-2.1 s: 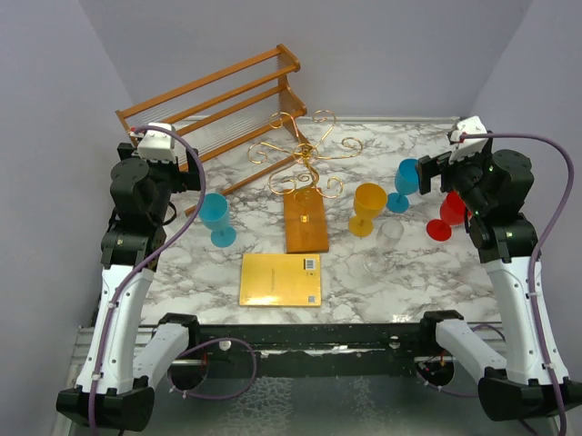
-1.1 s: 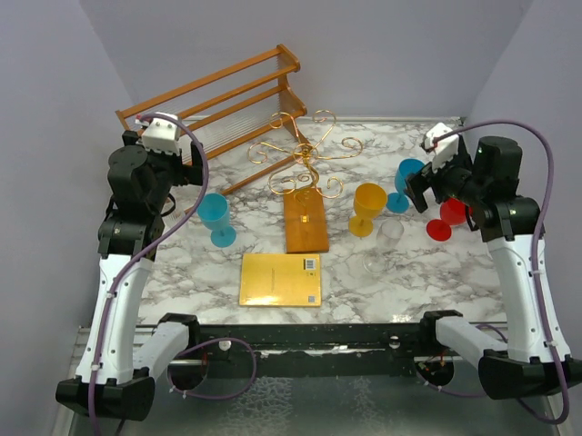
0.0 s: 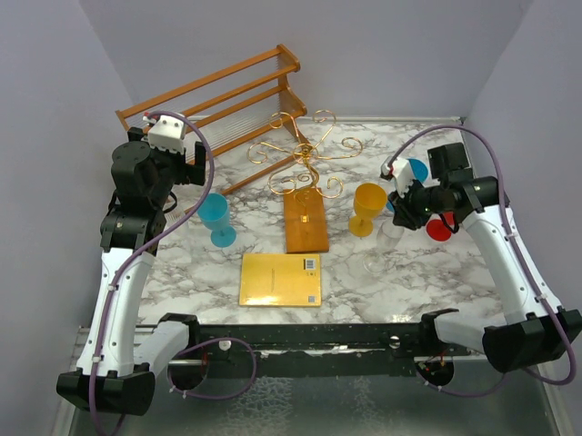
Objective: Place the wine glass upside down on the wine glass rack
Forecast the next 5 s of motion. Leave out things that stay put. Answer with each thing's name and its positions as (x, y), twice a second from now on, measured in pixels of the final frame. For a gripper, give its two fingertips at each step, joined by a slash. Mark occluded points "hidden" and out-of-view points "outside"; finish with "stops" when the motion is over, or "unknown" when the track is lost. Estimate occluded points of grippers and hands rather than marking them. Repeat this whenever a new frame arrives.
clear wine glass: (385, 243) (390, 239) (420, 188) (410, 113) (372, 89) (345, 97) (339, 103) (304, 97) (224, 72) (228, 122) (237, 154)
robot's left gripper: (163, 145)/(204, 154) (164, 143)/(204, 153) (168, 131)/(209, 143) (196, 102)/(232, 116) (252, 92)/(278, 104) (284, 97)/(298, 104) (293, 100)/(294, 100) (256, 88)/(257, 88) (165, 67)/(166, 68) (163, 88)/(164, 89) (225, 120)/(225, 121)
robot's right gripper: (394, 222)/(397, 217) (400, 219)/(401, 217) (437, 175)/(439, 174) (446, 93)/(449, 91) (400, 70)/(402, 69) (385, 85)/(387, 84) (382, 89)/(384, 88) (377, 105)/(403, 77) (391, 124)/(429, 92) (386, 149)/(420, 120) (387, 157)/(421, 129)

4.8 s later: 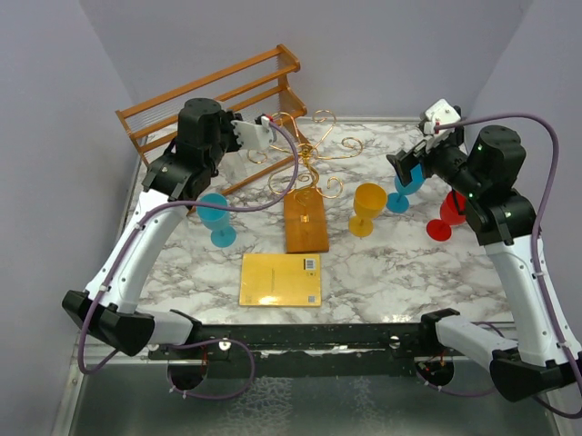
clear wine glass: (231, 156) (253, 152) (276, 151) (291, 143) (289, 139) (285, 139) (284, 147) (284, 156) (281, 150) (278, 146) (277, 145)
robot's left gripper: (213, 117)/(214, 119) (253, 119)/(253, 120) (279, 122)/(279, 123) (290, 113)/(290, 115) (282, 108)/(282, 109) (276, 112)/(276, 113) (272, 118)/(272, 119) (274, 124)/(275, 128) (276, 124)/(278, 138) (278, 120)/(285, 152) (268, 123)/(281, 167)
robot's right gripper: (388, 154)/(422, 126) (386, 159)/(420, 131) (386, 159)/(420, 131) (387, 159)/(420, 131) (387, 159)/(420, 131) (387, 160)/(421, 132) (386, 163)/(419, 134) (386, 164)/(418, 137) (385, 171)/(416, 145) (375, 187)/(399, 165) (376, 195)/(387, 186)

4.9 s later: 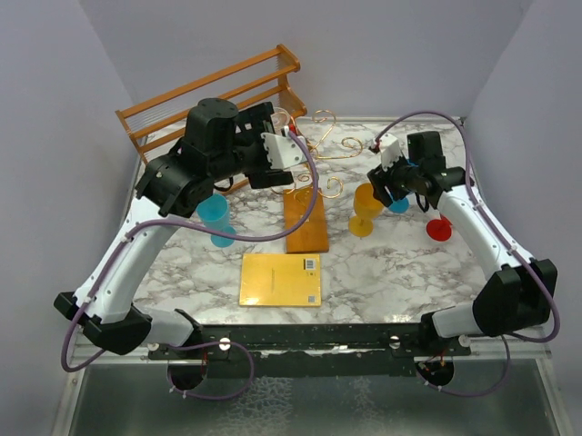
yellow goblet: (366, 208) (372, 202) (387, 179) (408, 122) (391, 85) (365, 90) (360, 92) (360, 93) (321, 76) (278, 52) (299, 63)
robot's left gripper: (272, 122)/(283, 165) (266, 124)/(280, 168) (242, 95)/(272, 132) (248, 80)/(280, 97) (280, 84)/(301, 91) (304, 88)/(315, 91) (310, 91)/(315, 93) (314, 94)/(314, 94) (276, 65)/(277, 65) (230, 38)/(231, 39) (259, 31)/(260, 31)
robot's right gripper: (375, 195)/(389, 183) (379, 193)/(381, 192) (402, 172)/(404, 171) (436, 103)/(438, 102) (412, 68)/(414, 67) (390, 75)/(392, 74) (388, 76)/(389, 75) (386, 77)/(387, 76) (381, 90)/(405, 69) (385, 106)/(414, 83) (387, 108)/(417, 83)

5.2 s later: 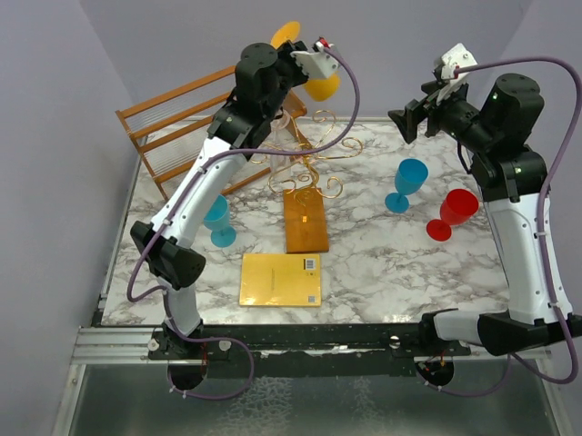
yellow goblet: (310, 69) (316, 98) (316, 125) (320, 134) (325, 142) (330, 149) (332, 144) (329, 140) (323, 143) (319, 141) (316, 139)
robot's left gripper: (286, 45)/(286, 46) (304, 73)/(304, 74) (309, 98)/(309, 98) (310, 110)/(310, 111) (315, 122)/(315, 123) (326, 124)/(326, 124) (328, 116)/(328, 117) (323, 112)/(323, 113) (319, 120)/(320, 125) (317, 117)/(320, 132) (315, 99)/(329, 139)
robot's right gripper: (390, 111)/(421, 86) (393, 115)/(425, 89) (392, 117)/(424, 91) (393, 117)/(425, 91) (393, 119)/(425, 93) (393, 120)/(426, 94) (393, 120)/(426, 94) (393, 121)/(425, 95) (391, 124)/(423, 99) (397, 133)/(429, 112) (403, 143)/(434, 128)

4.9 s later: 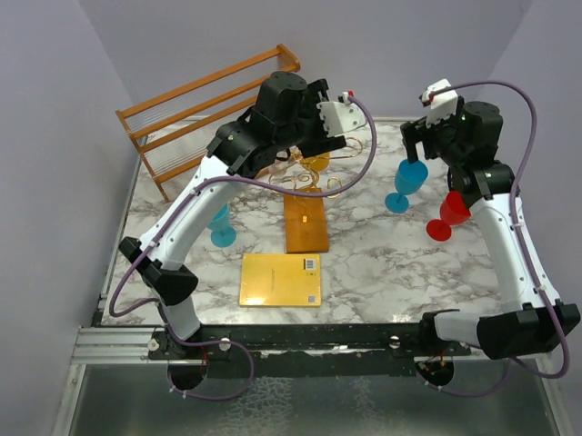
blue goblet: (407, 183) (407, 183) (407, 183) (405, 183) (406, 157) (409, 104) (405, 64) (387, 78) (387, 85) (376, 86) (340, 80)
robot's left gripper: (318, 103)/(329, 136) (300, 95)/(321, 135) (293, 91)/(316, 130) (291, 92)/(314, 131) (286, 91)/(311, 128) (279, 79)/(314, 106) (281, 66)/(311, 80) (314, 76)/(329, 82) (335, 87)/(339, 88) (337, 90)/(337, 90) (292, 71)/(293, 71)
robot's right gripper: (404, 139)/(436, 123) (412, 155)/(436, 145) (415, 170)/(428, 165) (415, 171)/(418, 169) (422, 146)/(424, 146) (455, 59)/(457, 58) (434, 46)/(436, 45) (415, 59)/(417, 58) (415, 64)/(416, 63) (410, 73)/(414, 68) (407, 89)/(426, 68)

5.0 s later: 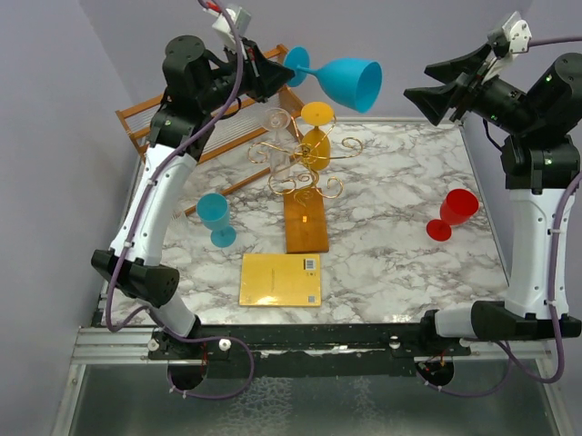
clear wine glass: (277, 145) (277, 145) (277, 145) (277, 145) (277, 145) (277, 145) (277, 145) (274, 145) (268, 147) stops
yellow goblet: (316, 139) (316, 139) (316, 139) (316, 139) (316, 139) (316, 139) (316, 139) (313, 138) (306, 137) stops
blue goblet: (339, 80) (288, 107) (240, 168) (240, 187) (253, 189) (268, 186) (267, 179) (261, 177) (254, 180) (247, 185) (252, 192)
robot's left gripper: (293, 71)/(294, 71) (241, 73)/(241, 74) (204, 135)/(205, 136) (229, 152)/(229, 153) (253, 152)/(253, 153) (273, 150)/(273, 151) (267, 142)/(267, 143) (256, 140)/(256, 141) (250, 145)/(250, 146) (244, 149)/(244, 149) (251, 156)/(251, 157)
robot's right gripper: (407, 89)/(426, 68) (407, 99)/(431, 74) (402, 112)/(424, 87) (400, 118)/(422, 93) (401, 118)/(424, 93) (402, 122)/(426, 96) (400, 127)/(429, 97) stops

